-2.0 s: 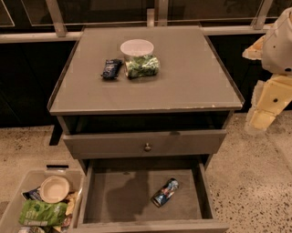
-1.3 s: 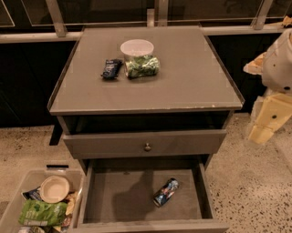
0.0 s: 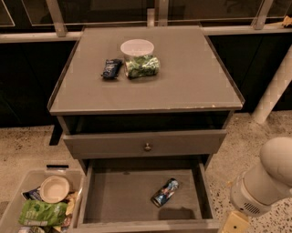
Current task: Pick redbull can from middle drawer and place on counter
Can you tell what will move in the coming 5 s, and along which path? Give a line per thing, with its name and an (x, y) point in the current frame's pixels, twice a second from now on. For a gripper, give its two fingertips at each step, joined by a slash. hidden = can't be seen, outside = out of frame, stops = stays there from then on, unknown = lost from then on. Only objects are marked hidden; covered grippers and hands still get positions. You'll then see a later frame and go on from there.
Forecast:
robot gripper with yellow fingers: (229, 184)/(220, 231) (223, 187)/(219, 231) (218, 182)/(215, 231) (209, 173)/(207, 228) (199, 164)/(200, 223) (197, 158)/(198, 218) (206, 158)/(209, 212) (206, 153)/(214, 203) (204, 152)/(211, 202) (189, 165)/(196, 214) (179, 169)/(184, 216)

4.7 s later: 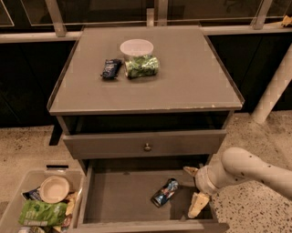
robot gripper with yellow fingers: (184, 168)/(190, 217) (176, 170)/(181, 216) (174, 170)/(177, 215) (173, 171)/(175, 213) (169, 173)/(171, 212) (166, 175)/(167, 210) (163, 181)/(165, 205) (162, 185)/(163, 201) (163, 184)/(164, 201) (163, 183)/(164, 201) (167, 181)/(166, 200)

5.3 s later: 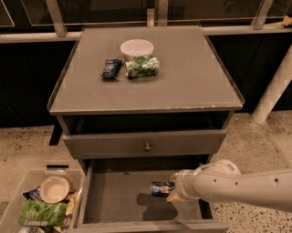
blue and silver redbull can: (167, 190) (170, 185) (171, 180) (173, 168) (176, 143) (181, 129) (181, 122) (183, 97) (191, 87) (197, 80) (198, 80)
robot gripper with yellow fingers: (170, 178)/(167, 200) (172, 173)/(170, 196) (174, 168)/(171, 192) (176, 157)/(173, 180) (178, 131)/(176, 155) (183, 117)/(181, 142) (182, 109)/(181, 135) (184, 83)/(183, 110) (193, 74)/(192, 99) (199, 68)/(198, 91) (199, 69)/(198, 91)

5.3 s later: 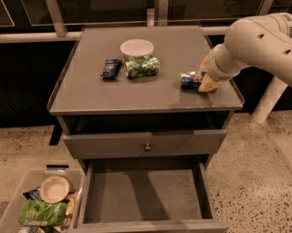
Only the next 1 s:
robot gripper with yellow fingers: (200, 69)/(199, 91) (201, 57)/(200, 93) (203, 45)/(201, 95)

